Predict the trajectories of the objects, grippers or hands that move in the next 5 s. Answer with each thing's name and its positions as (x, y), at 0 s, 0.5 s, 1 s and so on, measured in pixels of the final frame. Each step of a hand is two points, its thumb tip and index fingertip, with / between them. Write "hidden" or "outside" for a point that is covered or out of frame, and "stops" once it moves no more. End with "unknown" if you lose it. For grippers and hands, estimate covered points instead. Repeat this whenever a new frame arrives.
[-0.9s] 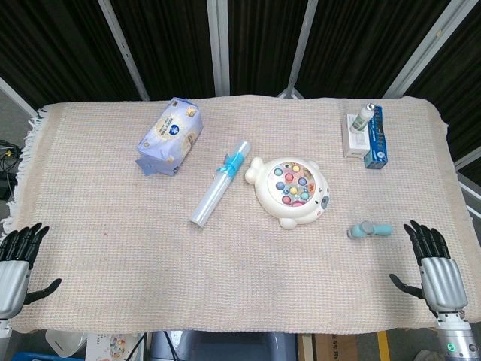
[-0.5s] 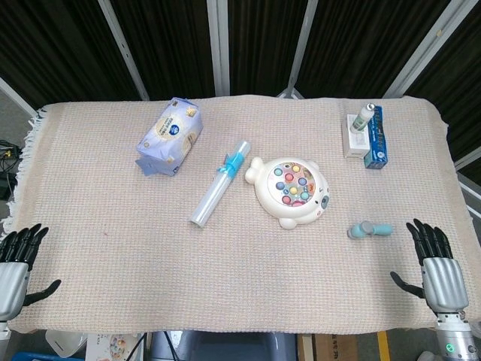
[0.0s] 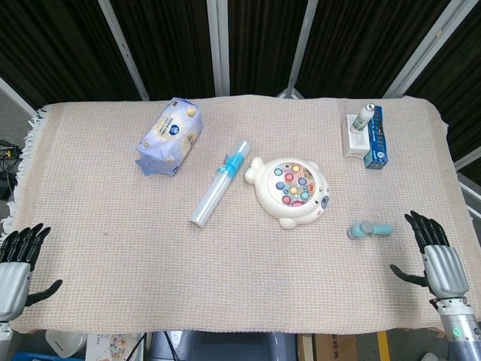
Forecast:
teal toy hammer: (369, 229) (369, 229) (369, 229) (369, 229) (369, 229) (367, 230) (367, 231) (366, 228) (346, 212) (319, 199) (316, 191)
left robot hand: (62, 281)/(50, 228) (66, 281)/(57, 228) (70, 281)/(62, 227) (70, 280)/(61, 226) (70, 280)/(62, 226) (70, 279)/(62, 226) (70, 279)/(62, 226) (71, 278)/(63, 226) (74, 277)/(68, 224) (71, 275)/(64, 223) (71, 274)/(64, 222)
right robot hand: (390, 265)/(405, 214) (388, 241)/(389, 202) (371, 241)/(366, 214) (371, 236)/(365, 220) (368, 238)/(367, 220) (366, 236)/(363, 221) (366, 235)/(365, 221) (364, 231)/(365, 217) (345, 217)/(343, 202) (322, 202)/(319, 188) (319, 194)/(315, 179)

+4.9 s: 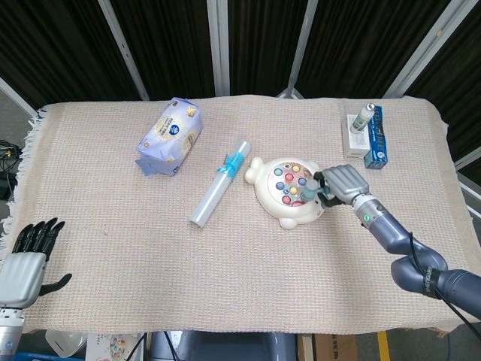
teal toy hammer: (316, 191) (315, 191) (313, 190) (313, 192) (318, 189) (343, 205) (358, 215) (361, 217) (363, 219) (365, 221) (366, 221)
right robot hand: (319, 194)/(316, 179) (318, 194)/(314, 179) (317, 193)/(313, 178) (317, 195)/(314, 180) (322, 193)/(319, 178) (344, 210)/(343, 195) (356, 220)/(357, 207) (361, 221)/(360, 210) (363, 222)/(362, 212) (366, 229)/(361, 213) (368, 229)/(359, 209)

